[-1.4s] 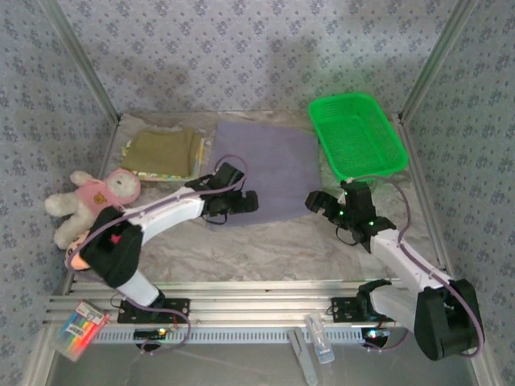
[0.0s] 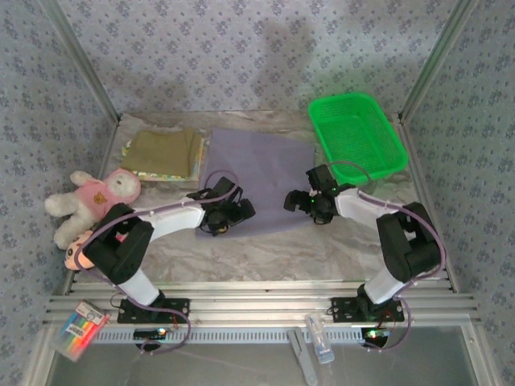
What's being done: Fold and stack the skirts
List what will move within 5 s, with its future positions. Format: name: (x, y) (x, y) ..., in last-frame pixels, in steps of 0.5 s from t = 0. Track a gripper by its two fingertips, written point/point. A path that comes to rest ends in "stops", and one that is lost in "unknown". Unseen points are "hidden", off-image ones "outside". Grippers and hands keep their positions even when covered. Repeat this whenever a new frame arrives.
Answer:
purple skirt: (257, 184) (255, 188) (253, 192) (251, 195) stops
robot's left gripper: (224, 228)/(248, 215) (217, 235)/(241, 222) (195, 240)/(218, 224) (183, 256)/(203, 239) (181, 251)/(192, 242) (184, 248)/(188, 244) stops
robot's right gripper: (290, 206)/(314, 214) (300, 217)/(324, 230) (302, 195)/(324, 209) (305, 183)/(326, 198) (310, 183)/(329, 199) (314, 185)/(332, 202) (317, 216)/(335, 227) (307, 231)/(317, 236) (301, 235)/(310, 240) (295, 228)/(303, 233) (297, 231)/(303, 235)

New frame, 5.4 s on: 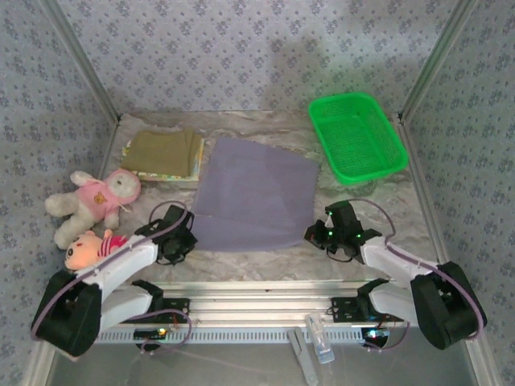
purple skirt: (254, 198) (257, 201) (260, 184) (261, 174) (260, 168) (259, 165) (261, 170) (261, 171) (262, 171) (262, 171) (260, 182)
robot's left gripper: (188, 247)/(188, 247) (192, 248)/(192, 247) (188, 197)/(188, 197) (206, 140)/(207, 140) (212, 126)/(212, 126) (210, 127)/(211, 127) (212, 134)/(212, 134) (212, 137)/(213, 137) (211, 140)/(234, 130) (232, 163)/(253, 152) (231, 177)/(252, 166)
robot's right gripper: (305, 236)/(305, 236) (311, 238)/(311, 238) (316, 198)/(316, 198) (324, 176)/(324, 176) (325, 168)/(325, 168) (323, 162)/(323, 162) (321, 166)/(321, 166) (321, 165)/(321, 165) (306, 142)/(323, 163) (279, 165)/(300, 177) (274, 175)/(297, 185)

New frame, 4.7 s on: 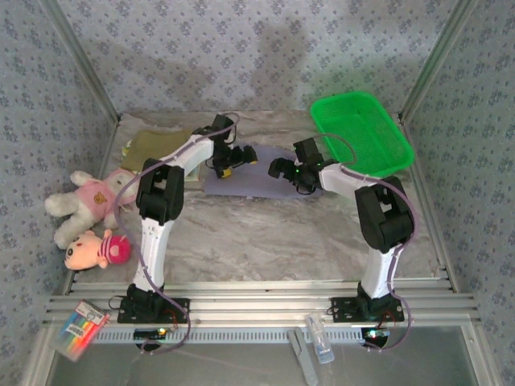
purple skirt: (262, 171) (260, 188) (258, 206) (258, 207) (260, 205) stops
robot's left gripper: (232, 174)/(253, 163) (231, 184)/(252, 172) (222, 214)/(244, 201) (224, 189)/(247, 177) (223, 185)/(245, 174) (226, 182)/(249, 173) (226, 182)/(248, 173) (231, 180)/(254, 171) (233, 183)/(256, 175) (232, 184)/(255, 176) (230, 197)/(254, 189)
robot's right gripper: (274, 171)/(296, 181) (275, 182)/(297, 191) (274, 201)/(297, 209) (279, 180)/(300, 189) (282, 177)/(303, 186) (267, 169)/(287, 177) (291, 174)/(314, 182) (292, 188)/(315, 197) (296, 202)/(320, 211) (313, 196)/(335, 207) (314, 205)/(328, 212)

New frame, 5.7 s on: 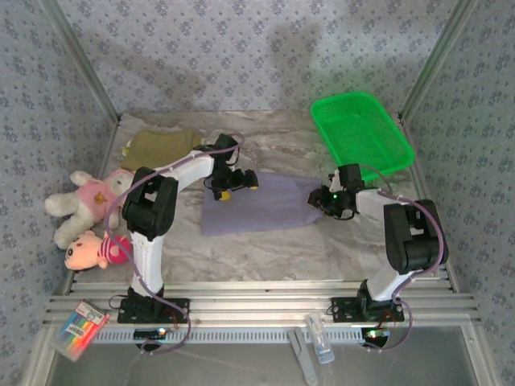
purple skirt: (262, 203) (262, 203) (262, 203) (262, 203) (262, 203) (262, 203) (265, 205) (266, 206) (257, 206) (244, 205) (244, 205)
robot's left gripper: (230, 197)/(253, 188) (230, 198)/(254, 189) (231, 198)/(254, 189) (231, 198)/(254, 189) (231, 198)/(254, 189) (231, 198)/(254, 189) (233, 198)/(256, 189) (214, 210)/(236, 202) (217, 209)/(233, 203) (216, 209)/(230, 202) (207, 204)/(216, 199)
robot's right gripper: (308, 202)/(314, 206) (314, 205)/(316, 206) (318, 207)/(331, 218) (313, 205)/(323, 219) (314, 207)/(323, 221) (316, 214)/(323, 224) (325, 218)/(325, 219) (329, 219)/(330, 219) (282, 189)/(282, 189) (230, 220)/(230, 220) (240, 214)/(240, 213)

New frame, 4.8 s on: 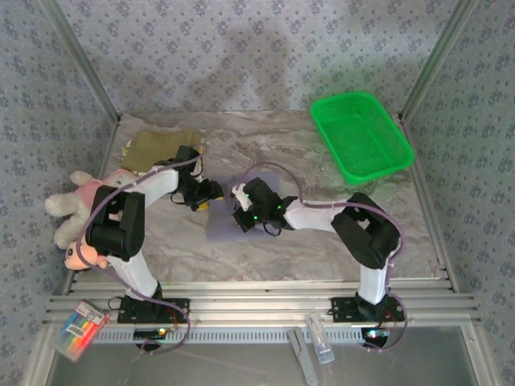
purple skirt: (243, 206) (246, 204) (241, 207) (238, 209) (239, 210) (241, 215) (240, 216) (240, 215) (242, 212) stops
robot's left gripper: (208, 206)/(221, 199) (212, 216)/(216, 214) (215, 215)/(215, 215) (195, 213)/(199, 211) (230, 209)/(234, 207) (224, 209)/(230, 208) (206, 209)/(221, 205) (205, 215)/(215, 212) (200, 215)/(216, 209) (203, 220)/(221, 212) (205, 220)/(220, 213)
robot's right gripper: (236, 216)/(236, 216) (239, 213)/(239, 213) (221, 219)/(221, 219) (220, 218)/(225, 213) (257, 186)/(257, 186) (265, 225)/(269, 225) (264, 203)/(275, 202) (257, 204)/(265, 202) (262, 196)/(262, 196) stops

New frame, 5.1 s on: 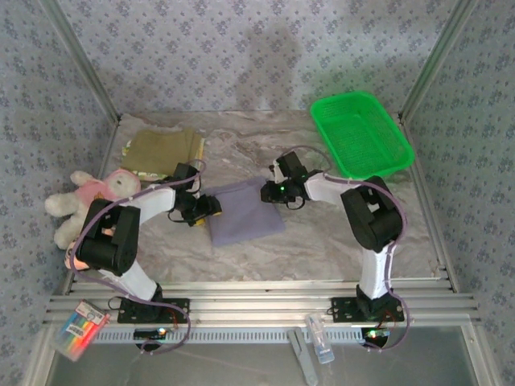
purple skirt: (243, 212) (243, 212) (242, 210) (242, 206) (246, 204) (238, 198) (208, 169) (181, 147) (162, 143) (161, 150) (161, 150)
robot's left gripper: (205, 220)/(219, 213) (205, 220)/(217, 214) (205, 220)/(217, 214) (206, 220)/(215, 215) (214, 214)/(214, 214) (210, 193)/(210, 193) (191, 145)/(191, 145) (159, 132)/(159, 133) (133, 129)/(133, 129) (108, 130)/(136, 135) (126, 143)/(155, 133)
robot's right gripper: (263, 197)/(268, 197) (257, 188)/(263, 186) (255, 191)/(256, 191) (258, 187)/(258, 187) (260, 187)/(260, 187) (267, 168)/(288, 173) (291, 163)/(313, 174) (314, 176)/(338, 190) (323, 174)/(348, 189) (338, 178)/(364, 193) (360, 199)/(388, 211)

